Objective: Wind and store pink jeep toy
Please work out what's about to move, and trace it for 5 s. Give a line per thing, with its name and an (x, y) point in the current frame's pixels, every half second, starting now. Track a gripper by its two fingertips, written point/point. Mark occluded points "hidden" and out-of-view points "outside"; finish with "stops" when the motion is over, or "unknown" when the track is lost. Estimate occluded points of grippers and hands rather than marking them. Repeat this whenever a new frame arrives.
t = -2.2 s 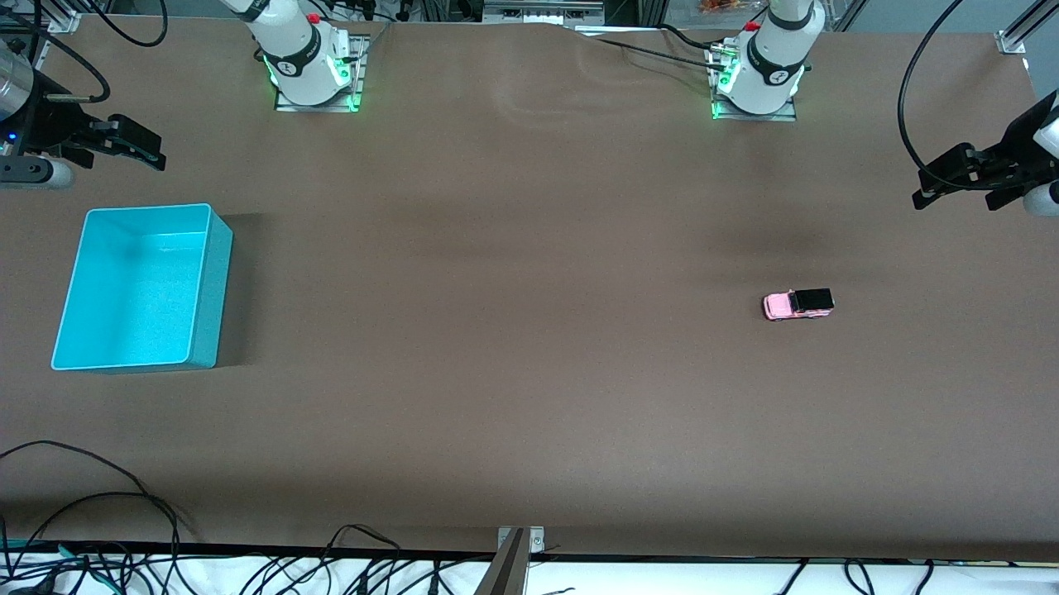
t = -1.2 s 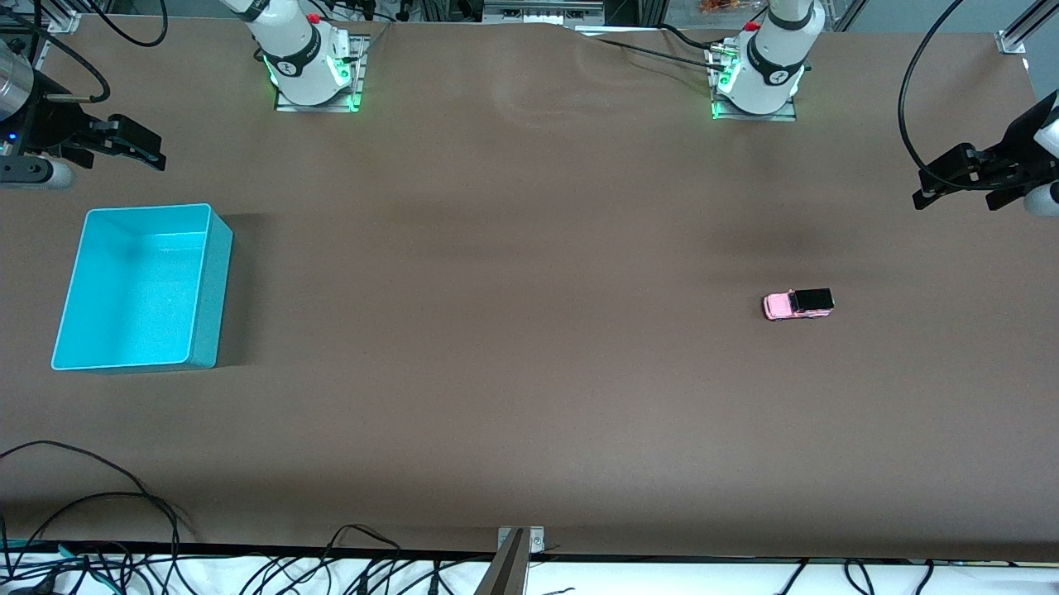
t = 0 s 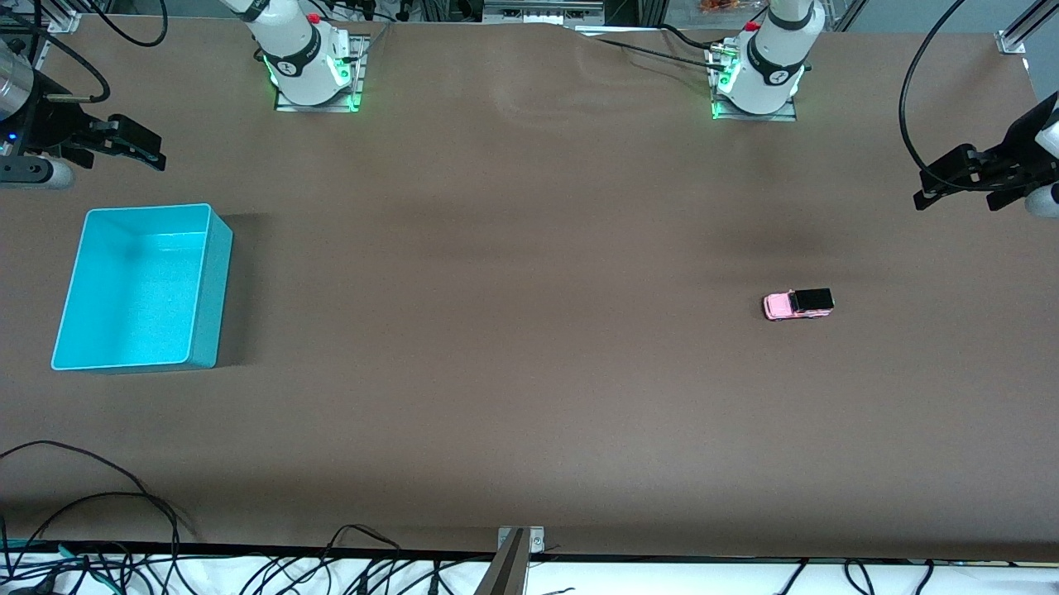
robot's left gripper: (920, 202)/(987, 203) (918, 204)/(985, 205) (918, 204)/(984, 205) (918, 204)/(984, 205) (918, 204)/(984, 205) (898, 218)/(961, 220) (882, 220)/(943, 223) (832, 256)/(886, 258) (797, 276)/(844, 278) (788, 275)/(831, 295) (793, 269)/(812, 309)

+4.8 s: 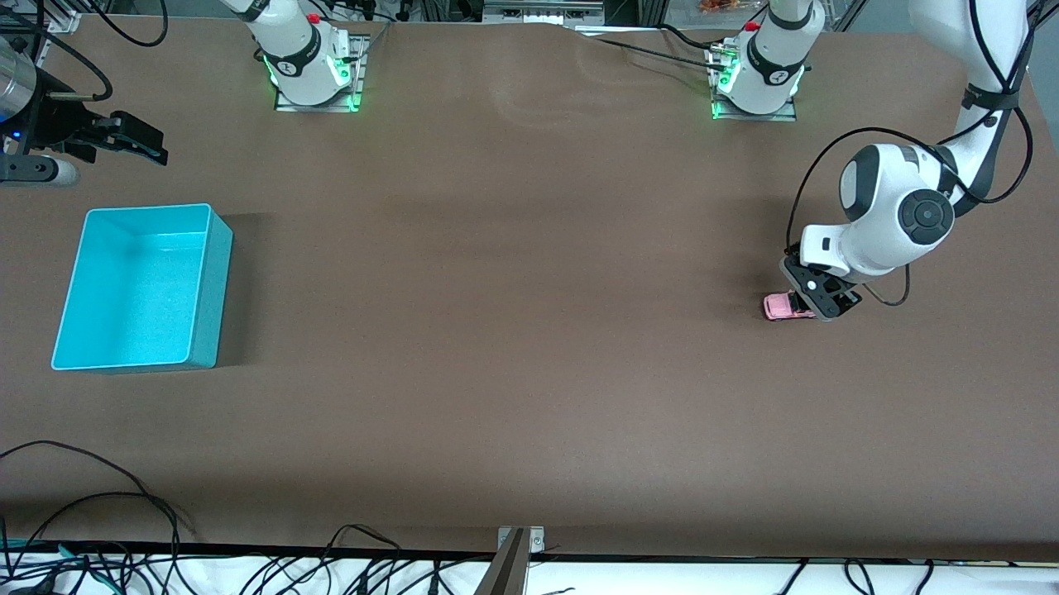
pink toy jeep: (798, 304) (798, 304) (798, 304) (798, 304) (798, 304) (798, 304) (799, 304) (804, 304) (821, 303) (846, 300) (870, 294)
robot's left gripper: (790, 268)/(818, 304) (796, 277)/(807, 318) (796, 283)/(801, 323) (810, 283)/(817, 324) (809, 282)/(814, 323) (807, 293)/(810, 315) (807, 294)/(809, 315) (808, 294)/(810, 315) (829, 293)/(832, 314) (856, 290)/(859, 312) (881, 284)/(883, 305)

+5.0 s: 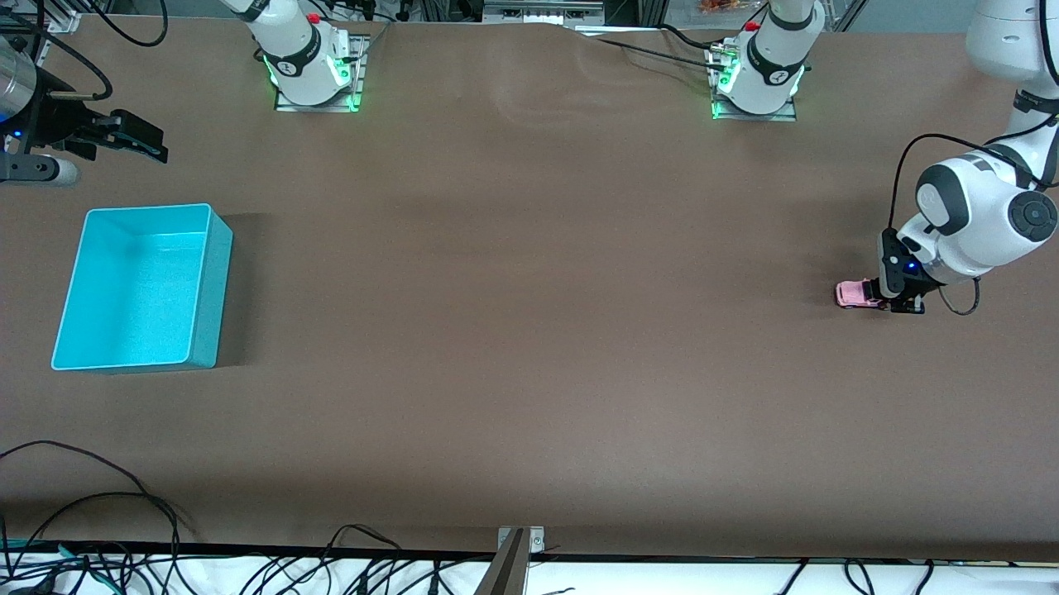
pink toy jeep: (870, 294) (872, 294) (859, 293) (814, 289) (750, 285) (685, 279) (621, 273) (567, 269) (535, 265) (526, 264) (526, 264)
robot's left gripper: (881, 284)/(883, 305) (889, 284)/(893, 314) (916, 289)/(920, 333) (947, 310)/(955, 357) (966, 313)/(978, 363) (963, 314)/(975, 363) (963, 314)/(974, 364) (957, 300)/(975, 352) (928, 245)/(974, 295) (907, 187)/(968, 219) (910, 148)/(977, 171)

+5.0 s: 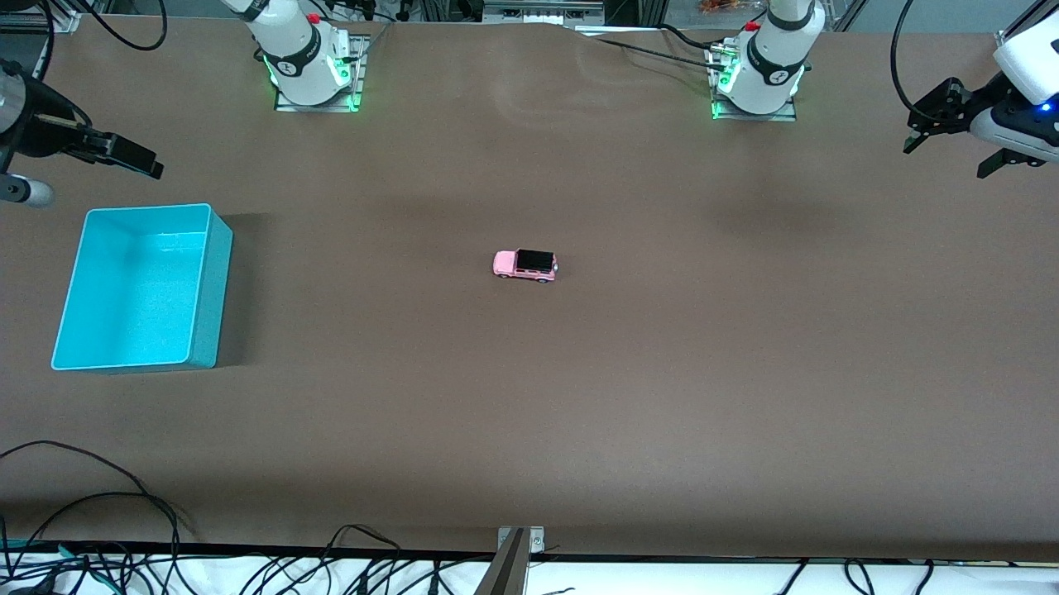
pink toy jeep: (526, 264) (526, 264) (526, 264) (526, 264) (526, 264) (526, 264) (526, 263) (524, 262) (504, 272) (453, 294) (375, 323)
robot's left gripper: (910, 148)/(977, 171) (888, 157)/(954, 177) (894, 167)/(959, 185) (933, 187)/(999, 199) (935, 191)/(1002, 203) (956, 182)/(1022, 191) stops
robot's right gripper: (98, 158)/(157, 172) (197, 185)/(246, 212) (306, 219)/(336, 262) (415, 233)/(425, 280) (483, 246)/(478, 290) (525, 241)/(518, 281) (534, 235)/(528, 274) (530, 246)/(526, 270) (514, 262)/(511, 284) (460, 277)/(464, 302) (378, 308)/(385, 333)

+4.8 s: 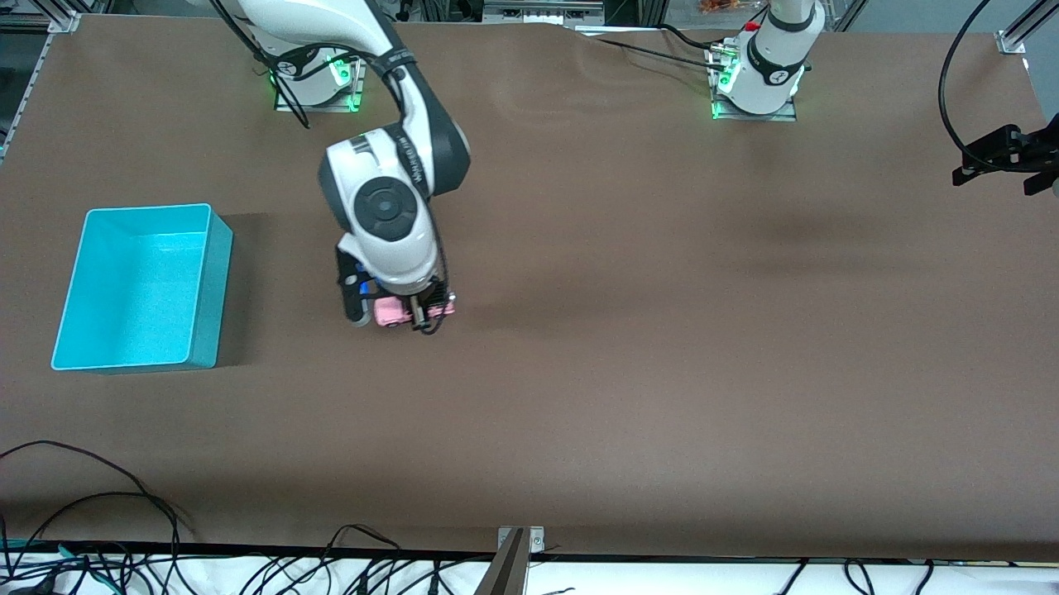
pink toy jeep: (414, 309) (318, 344) (209, 347) (81, 296) (89, 278) (107, 266) (153, 271) (162, 271) stops
robot's right gripper: (416, 292)/(421, 317) (318, 329)/(325, 356) (211, 328)/(217, 357) (81, 279)/(93, 306) (58, 247)/(80, 263) (103, 257)/(123, 267) (146, 262)/(165, 270) (138, 261)/(168, 275) (84, 263)/(125, 278) (83, 241)/(133, 254) (116, 222)/(171, 236)

